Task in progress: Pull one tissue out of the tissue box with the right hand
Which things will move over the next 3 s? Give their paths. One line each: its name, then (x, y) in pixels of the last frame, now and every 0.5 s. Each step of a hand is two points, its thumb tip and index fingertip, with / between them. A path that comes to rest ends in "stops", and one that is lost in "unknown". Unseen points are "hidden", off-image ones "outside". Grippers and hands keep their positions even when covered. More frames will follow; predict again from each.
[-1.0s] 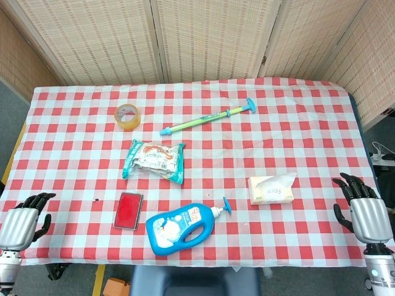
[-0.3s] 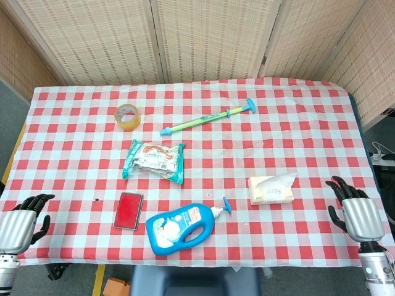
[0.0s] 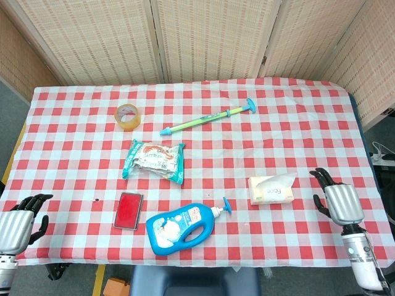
white tissue sheet: (276, 182) (276, 182) (275, 182) (274, 181) (281, 179) (317, 192) (327, 212)
right robot hand: (315, 195)/(310, 172) (297, 185)/(292, 165) (288, 183)/(283, 167) (285, 180)/(282, 169) (297, 178)/(296, 170) (339, 197)/(338, 189) (343, 207)/(343, 186)

